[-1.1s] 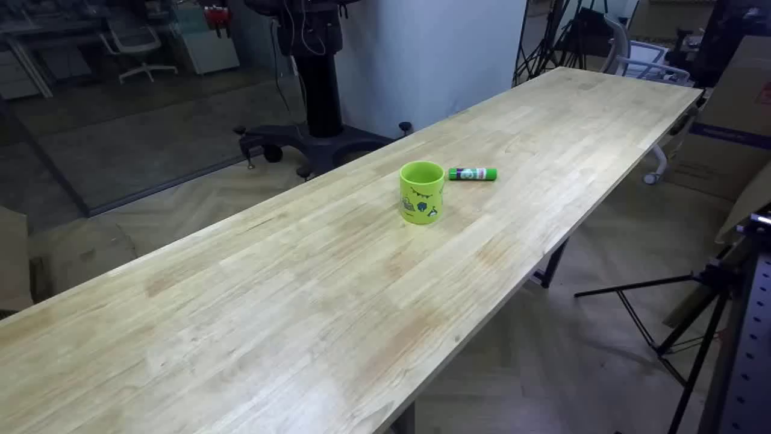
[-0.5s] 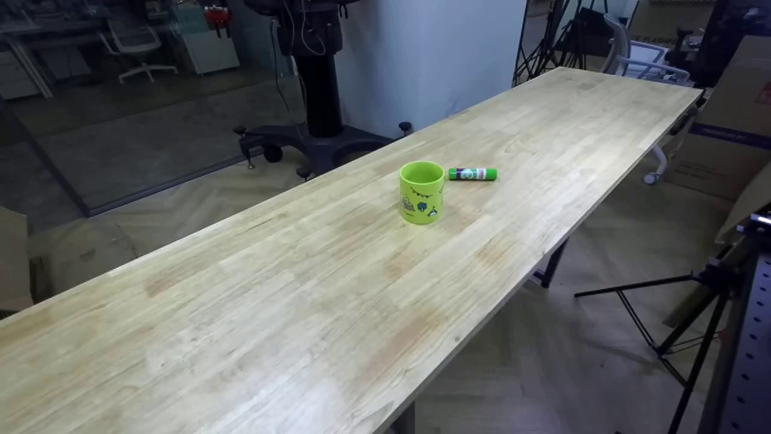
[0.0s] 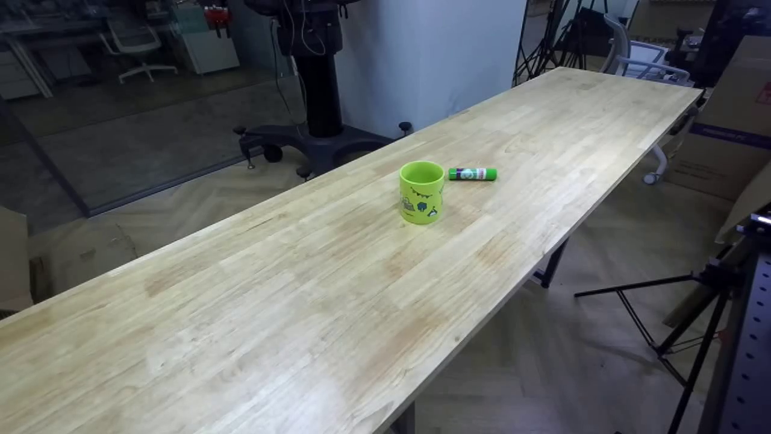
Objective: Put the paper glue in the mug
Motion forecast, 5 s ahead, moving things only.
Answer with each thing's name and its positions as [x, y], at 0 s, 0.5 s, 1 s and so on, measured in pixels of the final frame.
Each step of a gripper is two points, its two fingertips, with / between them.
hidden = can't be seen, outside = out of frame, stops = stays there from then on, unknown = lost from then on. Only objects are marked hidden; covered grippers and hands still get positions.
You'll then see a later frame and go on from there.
gripper: outside outside outside outside/[611, 13] [543, 51]/[536, 70] [515, 89]/[505, 106] [514, 105]/[506, 123] [502, 140]/[497, 158] [493, 153]/[490, 170] [481, 157]/[481, 174] [477, 165]/[477, 178]

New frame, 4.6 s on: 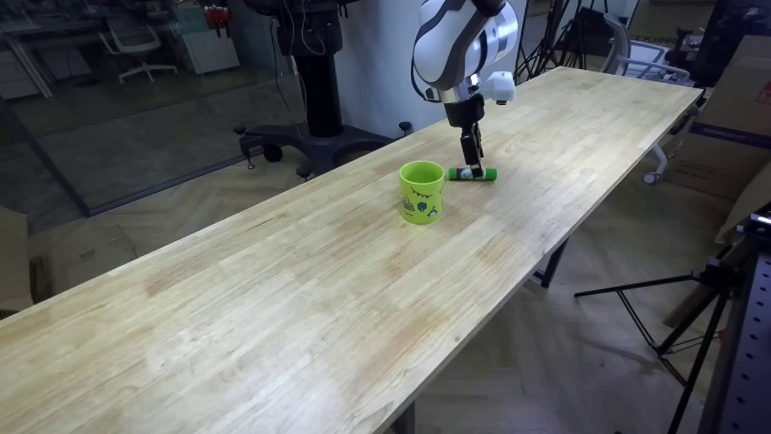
green and white glue stick: [472, 174] [472, 174] [472, 172] [466, 142] [456, 128] [446, 119] [435, 110] [405, 130] [391, 145] [396, 159] [410, 171]
gripper: [479, 158]/[479, 176] [477, 167]/[477, 178] [478, 171]/[477, 177] [472, 146]/[471, 151] [466, 106]/[463, 112] [446, 107]/[443, 114] [442, 111]/[438, 118] [411, 135]/[407, 142] [394, 145]/[389, 152] [403, 162]/[398, 170] [413, 166]/[408, 174]

